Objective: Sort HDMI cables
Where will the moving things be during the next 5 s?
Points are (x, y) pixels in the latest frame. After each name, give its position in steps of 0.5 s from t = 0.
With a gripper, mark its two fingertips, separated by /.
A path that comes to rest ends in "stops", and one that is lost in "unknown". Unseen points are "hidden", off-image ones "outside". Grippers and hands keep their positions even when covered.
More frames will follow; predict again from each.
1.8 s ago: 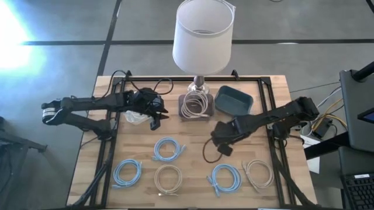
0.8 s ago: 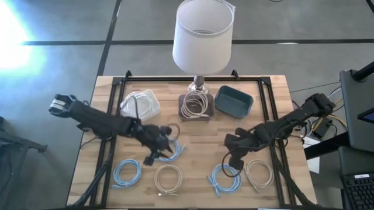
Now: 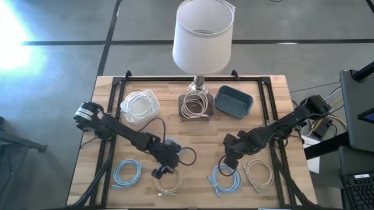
beige coiled cable: (168, 179) (175, 166) (181, 152) (196, 120) (202, 106) (199, 106) stops
robot's left gripper: (178, 167)/(173, 174) (178, 167)/(176, 171) (194, 148)/(193, 149) (198, 104)/(198, 105) (196, 93)/(196, 94) (190, 94)/(191, 95) (190, 95)/(191, 98) (190, 98)/(191, 103) (187, 95)/(188, 101) stops
robot's right gripper: (229, 153)/(229, 153) (229, 153)/(229, 153) (228, 156)/(228, 156) (227, 156)/(227, 156) (227, 156)/(227, 156) (226, 156)/(226, 156) (226, 155)/(226, 155) (221, 150)/(221, 150) (221, 157)/(222, 157) (226, 158)/(228, 155) (238, 172)/(242, 169)

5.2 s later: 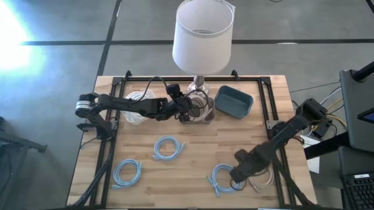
beige coiled cable: (259, 174) (259, 174) (256, 172) (248, 163) (220, 122) (202, 106) (196, 107) stops
robot's left gripper: (186, 94)/(188, 100) (186, 94)/(189, 100) (186, 94)/(189, 100) (187, 92)/(189, 98) (181, 97)/(184, 103) (172, 97)/(175, 103) (169, 95)/(173, 101) (167, 96)/(171, 102) (169, 101)/(172, 107) (172, 112)/(174, 119) (168, 115)/(170, 121)
robot's right gripper: (243, 176)/(247, 173) (248, 179)/(252, 177) (249, 178)/(249, 177) (236, 159)/(236, 158) (214, 118)/(215, 118) (192, 110)/(193, 109) (190, 115)/(192, 114) (189, 115)/(192, 112) (204, 133)/(206, 129) (228, 160)/(230, 156) (231, 172)/(233, 168)

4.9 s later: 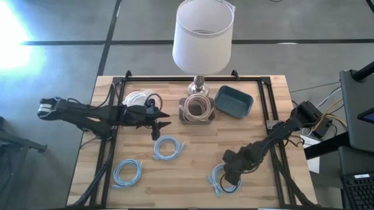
blue coiled cable: (225, 178) (223, 175) (220, 171) (225, 140) (229, 109) (234, 102) (238, 100) (237, 101) stops
robot's left gripper: (169, 115)/(171, 121) (168, 114)/(170, 120) (168, 113)/(170, 118) (167, 107)/(169, 113) (167, 107)/(170, 112) (167, 107)/(170, 113) (167, 107)/(170, 113) (167, 107)/(170, 113) (168, 111)/(170, 117) (167, 127)/(167, 133) (167, 131)/(168, 137)
robot's right gripper: (232, 172)/(234, 168) (231, 169)/(234, 165) (227, 161)/(227, 161) (230, 135)/(230, 135) (238, 101)/(238, 101) (249, 94)/(249, 94) (248, 97)/(249, 97) (245, 98)/(248, 96) (231, 100)/(237, 98) (207, 115)/(211, 111) (208, 116)/(211, 112)

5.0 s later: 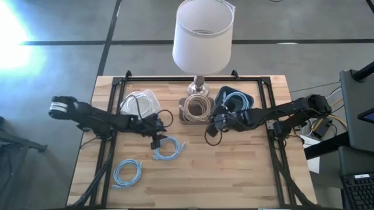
blue coiled cable: (168, 148) (169, 149) (170, 150) (171, 150) (175, 152) (178, 149) (178, 149) (180, 150) (186, 149) (192, 148) (209, 134)
robot's left gripper: (167, 131)/(168, 137) (172, 134)/(173, 139) (171, 136)/(171, 142) (170, 139)/(171, 145) (176, 142)/(176, 143) (182, 137)/(182, 138) stops
robot's right gripper: (208, 116)/(211, 112) (208, 116)/(211, 112) (208, 116)/(211, 112) (208, 117)/(211, 113) (194, 129)/(196, 125) (181, 142)/(183, 138) (186, 138)/(187, 134) (186, 143)/(187, 139) (186, 142)/(187, 140) (191, 140)/(191, 140) (215, 136)/(216, 135)

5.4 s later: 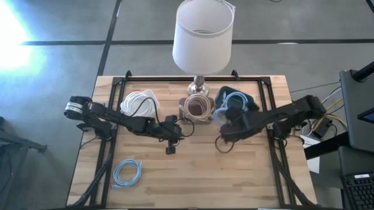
blue coiled cable: (227, 117) (230, 110) (232, 104) (233, 101) stops
blue coiled cable: (127, 173) (127, 173) (127, 173) (127, 173) (127, 173) (127, 173) (127, 173) (127, 173) (141, 169) (158, 160) (173, 144)
robot's left gripper: (185, 136)/(185, 138) (185, 136)/(185, 138) (184, 137)/(184, 139) (184, 137)/(184, 139) (176, 140)/(175, 142) (151, 144)/(151, 146) (134, 157)/(134, 159) (131, 157)/(131, 163) (136, 162)/(136, 163) (164, 138)/(164, 139) (173, 123)/(173, 124)
robot's right gripper: (233, 113)/(234, 113) (243, 98)/(243, 98) (239, 100)/(240, 99) (239, 99)/(243, 98) (234, 98)/(241, 95) (239, 103)/(245, 100) (231, 108)/(237, 105) (222, 110)/(228, 106) (214, 113)/(219, 109) (211, 118)/(216, 113) (205, 133)/(207, 126)

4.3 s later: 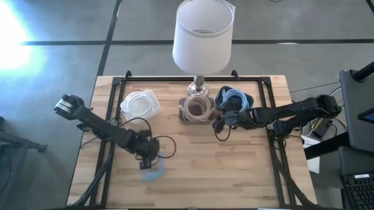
blue coiled cable: (152, 166) (167, 150) (183, 135) (193, 125) (197, 124) (200, 121) (210, 114) (228, 103) (234, 100) stops
robot's left gripper: (153, 153)/(153, 154) (171, 129)/(171, 130) (181, 116)/(181, 117) (185, 114)/(186, 115) (190, 114)/(191, 115) (191, 115)/(192, 116) (190, 115)/(192, 117) (190, 115)/(191, 117) (190, 113)/(191, 116) (190, 111)/(191, 113) (190, 111)/(191, 113)
robot's right gripper: (212, 113)/(217, 109) (208, 125)/(212, 119) (204, 133)/(206, 126) (204, 133)/(206, 126) (205, 127)/(208, 121) (207, 124)/(207, 123) (209, 121)/(210, 120) (239, 104)/(240, 104) (238, 105)/(239, 104) (239, 102)/(240, 101) (235, 104)/(235, 103)

